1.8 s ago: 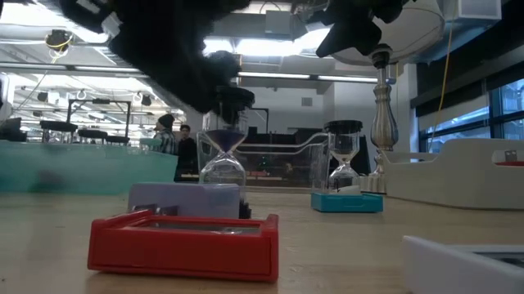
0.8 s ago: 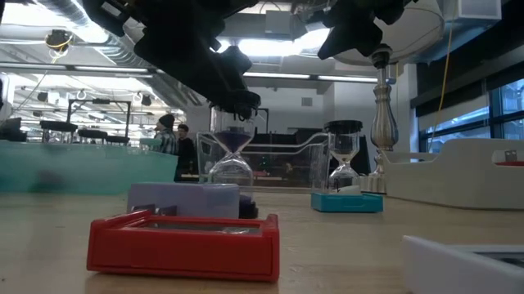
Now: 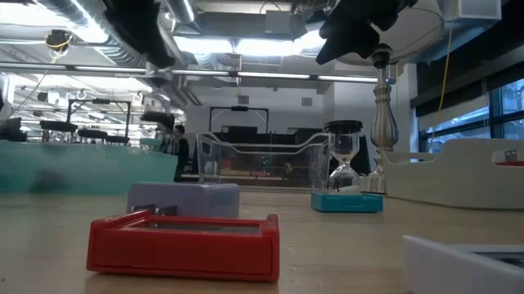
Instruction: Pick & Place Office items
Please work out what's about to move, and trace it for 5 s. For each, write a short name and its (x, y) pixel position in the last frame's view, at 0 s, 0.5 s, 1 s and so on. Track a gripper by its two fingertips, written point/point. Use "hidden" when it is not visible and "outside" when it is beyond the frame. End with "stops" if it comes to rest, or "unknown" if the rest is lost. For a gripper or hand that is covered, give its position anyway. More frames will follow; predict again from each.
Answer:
hourglass with purple sand: (161, 82) (149, 116) (137, 149) (136, 159) stops
hourglass with white sand: (344, 162) (344, 162) (344, 162) (344, 162) (344, 162) (344, 162) (344, 162) (344, 162) (344, 162) (342, 162) (306, 133)
robot's left gripper: (165, 68)/(169, 65) (133, 105)/(144, 107) (132, 131)/(145, 132) (132, 135)/(145, 137) (132, 134)/(148, 137) (161, 97)/(176, 95) (168, 85)/(181, 78) (170, 73)/(182, 65) stops
robot's right gripper: (322, 35)/(318, 61) (321, 37)/(318, 61) (321, 37)/(318, 61) (321, 37)/(318, 61) (321, 37)/(318, 61) (321, 37)/(318, 62) (350, 49)/(341, 79) (340, 98)/(332, 111) (338, 126)/(331, 134) (333, 137)/(330, 140) (322, 130)/(323, 135)

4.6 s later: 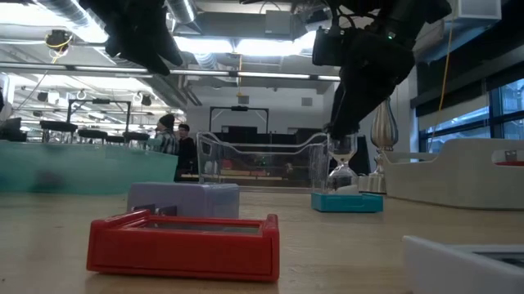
hourglass with white sand: (342, 162) (297, 125) (252, 89) (215, 102) (208, 133) (218, 154) (223, 158) (225, 160) stops
robot's left gripper: (170, 74)/(181, 65) (170, 73)/(181, 66) (170, 73)/(181, 66) (167, 68)/(178, 59) (161, 57)/(170, 44) (161, 57)/(170, 43) (161, 57)/(170, 43) (162, 60)/(170, 48) (194, 86)/(191, 76) (223, 104)/(219, 101) (225, 111)/(223, 107)
robot's right gripper: (333, 137)/(330, 140) (307, 119)/(310, 127) (252, 65)/(259, 81) (213, 68)/(221, 83) (195, 112)/(206, 119) (210, 127)/(222, 130) (210, 127)/(223, 131) (223, 90)/(237, 100) (302, 63)/(299, 71) (365, 98)/(354, 99) (388, 91)/(382, 101)

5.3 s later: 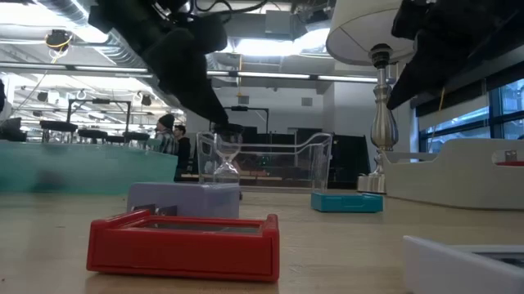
robot's left gripper: (226, 127)/(226, 122) (229, 124)/(227, 122) (238, 131)/(237, 126) (238, 125)/(236, 123) (238, 116)/(238, 114) (246, 106)/(249, 100) (244, 104)/(250, 101) (246, 101)/(254, 92) (238, 115)/(246, 108) (232, 142)/(244, 135) (227, 151)/(239, 146)
robot's right gripper: (391, 96)/(387, 107) (387, 95)/(385, 107) (388, 95)/(385, 107) (387, 95)/(386, 107) (383, 99)/(385, 108) (391, 93)/(389, 102) (407, 104)/(405, 115) stops

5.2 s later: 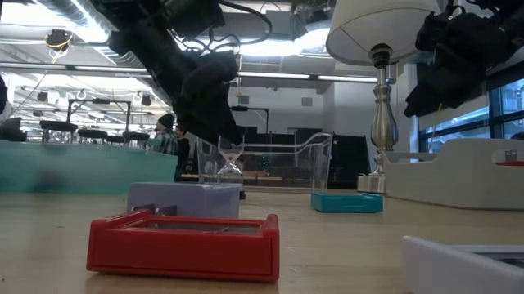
hourglass with white sand: (230, 163) (203, 126) (167, 99) (107, 112) (98, 144) (101, 142) (103, 144) (101, 158) stops
robot's left gripper: (230, 150)/(240, 144) (237, 128)/(245, 122) (166, 89)/(177, 83) (111, 99)/(126, 97) (96, 129)/(112, 128) (104, 123)/(118, 122) (105, 131)/(120, 130) (103, 138)/(118, 140) (102, 138)/(119, 141) (105, 121)/(126, 124) (152, 72)/(168, 70)

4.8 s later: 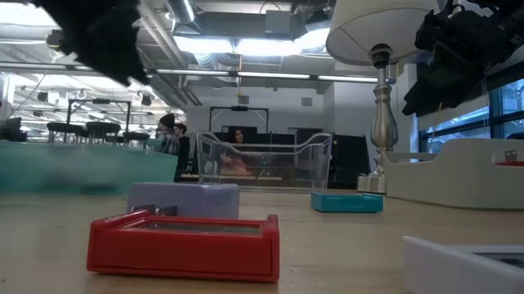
small teal box: (347, 202) (347, 202) (347, 202) (347, 202) (347, 202) (347, 202) (346, 202) (310, 114) (282, 129) (272, 163) (271, 170)
robot's left gripper: (131, 85)/(148, 84) (172, 61)/(186, 60) (230, 76)/(241, 66) (287, 123)/(300, 111) (329, 161)/(345, 156) (326, 209)/(346, 218) (328, 213)/(339, 215) (306, 111)/(315, 107) (269, 128)/(279, 125) (265, 165)/(275, 163) (262, 169)/(272, 167)
robot's right gripper: (404, 101)/(402, 113) (404, 101)/(402, 113) (404, 101)/(402, 113) (393, 85)/(397, 106) (384, 87)/(392, 101) (383, 87)/(392, 99) stops

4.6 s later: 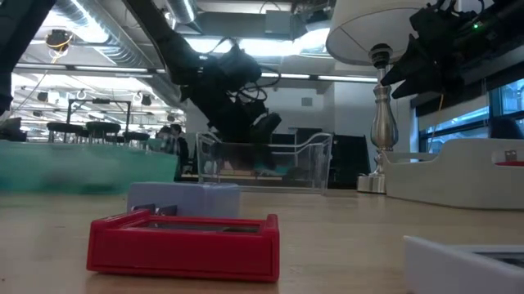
small teal box: (271, 170) (271, 170) (270, 183) stops
red digital timer: (183, 247) (183, 247) (183, 247) (183, 247) (183, 247) (183, 247) (183, 247) (183, 247) (193, 242) (203, 238) (252, 127)
lavender wall charger: (183, 206) (183, 206) (183, 206) (183, 206) (183, 206) (183, 206) (183, 206) (183, 206) (169, 205) (154, 205) (148, 205)
robot's left gripper: (263, 169)/(273, 167) (262, 169)/(273, 167) (261, 168)/(274, 166) (284, 100)/(289, 85) (248, 57)/(220, 18) (264, 77)/(224, 2) (302, 150)/(285, 104) (263, 216)/(222, 232) (241, 258)/outside (219, 255)/(171, 290) (263, 146)/(251, 138)
robot's right gripper: (381, 83)/(391, 96) (381, 84)/(391, 96) (381, 84)/(391, 96) (381, 83)/(391, 96) (381, 83)/(390, 97) (381, 83)/(390, 97) (381, 83)/(390, 97) (382, 84)/(390, 98) (390, 82)/(393, 101) stops

